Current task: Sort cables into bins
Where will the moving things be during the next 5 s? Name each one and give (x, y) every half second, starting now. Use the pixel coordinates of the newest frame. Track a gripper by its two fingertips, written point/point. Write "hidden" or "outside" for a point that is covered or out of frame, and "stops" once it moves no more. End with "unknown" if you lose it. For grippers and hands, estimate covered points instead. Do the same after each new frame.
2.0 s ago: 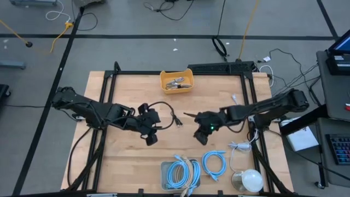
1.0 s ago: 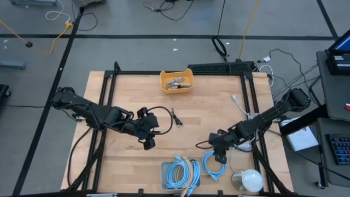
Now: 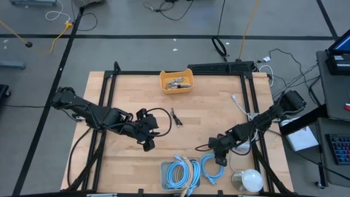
coiled blue cable: (212, 167) (205, 161) (201, 141) (188, 157) (180, 157) (177, 151) (178, 152) (177, 153) (175, 154) (175, 152) (169, 158)
robot's left gripper: (159, 127)/(160, 133) (159, 127)/(160, 132) (160, 127)/(161, 132) (160, 127)/(162, 133) (159, 141)/(160, 146) (169, 143)/(170, 146) (167, 142)/(169, 145) (169, 141)/(171, 144) (168, 140)/(170, 142) (169, 141)/(171, 144) (165, 148)/(165, 148)
robot's right gripper: (215, 158)/(216, 156) (210, 152)/(211, 151) (213, 128)/(214, 127) (195, 152)/(195, 151) (186, 148)/(186, 146) (187, 142)/(187, 140) (188, 141)/(189, 140) (187, 144)/(187, 142) (185, 144)/(186, 143) (185, 141)/(186, 140) (182, 143)/(183, 140)

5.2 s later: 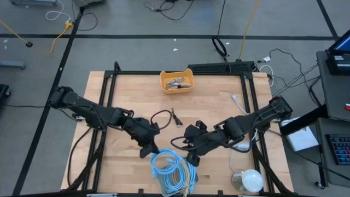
coiled blue cable: (165, 163) (164, 172) (177, 182) (187, 189) (185, 185) (177, 181) (175, 180) stops
robot's left gripper: (159, 153)/(159, 153) (156, 162)/(156, 162) (176, 182)/(176, 182) (182, 179)/(182, 179) (182, 176)/(182, 176) (174, 167)/(174, 167) (169, 167)/(169, 167) (168, 166)/(168, 168) (169, 161)/(169, 166) (167, 141)/(168, 145) (162, 131)/(162, 133)
robot's right gripper: (181, 147)/(183, 142) (183, 144)/(184, 141) (184, 149)/(185, 145) (185, 152)/(186, 148) (186, 155)/(187, 150) (187, 155)/(188, 151) (186, 154)/(187, 150) (185, 153)/(186, 148) (184, 151)/(185, 147) (183, 141)/(185, 137) (181, 125)/(183, 123)

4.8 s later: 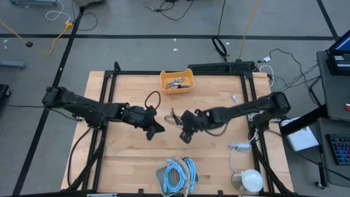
small black cable: (176, 118) (176, 118) (172, 119) (171, 119) (172, 117) (182, 88) (185, 78) (182, 79) (178, 84) stops
robot's left gripper: (165, 130)/(165, 131) (160, 134)/(161, 137) (158, 138)/(159, 141) (157, 140)/(158, 143) (158, 140)/(159, 143) (159, 133)/(160, 136) (161, 115)/(162, 117) (163, 108)/(164, 109) stops
robot's right gripper: (182, 129)/(184, 126) (178, 116)/(180, 115) (172, 123)/(175, 120) (174, 123)/(176, 120) (176, 120)/(176, 120) (181, 80)/(182, 79) (189, 69)/(189, 69) (183, 80)/(183, 79) (178, 76)/(178, 75) (180, 73)/(180, 71) (180, 77)/(180, 75)

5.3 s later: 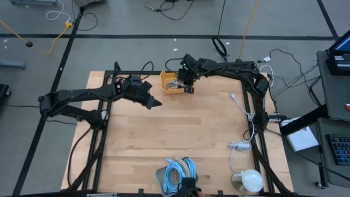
robot's left gripper: (161, 104)/(162, 105) (160, 102)/(161, 102) (167, 101)/(167, 101) (170, 94)/(170, 94) (173, 94)/(173, 94) (168, 94)/(168, 94) (169, 90)/(169, 90) (173, 94)/(173, 94) (152, 91)/(152, 91) (152, 105)/(152, 105) (152, 109)/(152, 109)
robot's right gripper: (183, 82)/(183, 80) (180, 89)/(180, 87) (183, 84)/(183, 84) (183, 85)/(183, 85) (183, 87)/(183, 87) (182, 87)/(182, 87) (182, 87)/(182, 87) (186, 96)/(186, 96) (187, 122)/(187, 122) (174, 138)/(174, 138) (181, 147)/(181, 147)

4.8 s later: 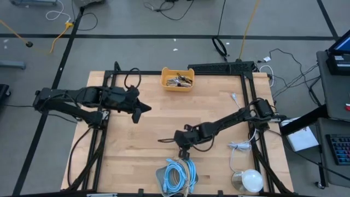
robot's left gripper: (152, 108)/(152, 108) (153, 108)/(153, 108) (153, 108)/(153, 108) (154, 110)/(154, 110) (153, 117)/(153, 117) (155, 123)/(155, 123) (166, 128)/(166, 128) (171, 123)/(171, 123) (153, 131)/(153, 131) (145, 130)/(145, 130) (137, 131)/(137, 131)
robot's right gripper: (178, 144)/(178, 144) (184, 153)/(184, 153) (186, 161)/(186, 161) (186, 162)/(186, 162) (188, 135)/(188, 135) (215, 127)/(215, 127) (218, 125)/(218, 125) (219, 129)/(219, 129) (219, 129)/(219, 129) (219, 126)/(219, 126) (219, 124)/(219, 124)

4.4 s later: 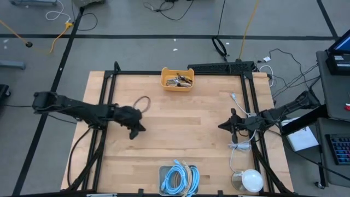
robot's left gripper: (146, 132)/(146, 132) (140, 129)/(140, 129) (137, 130)/(137, 130) stops

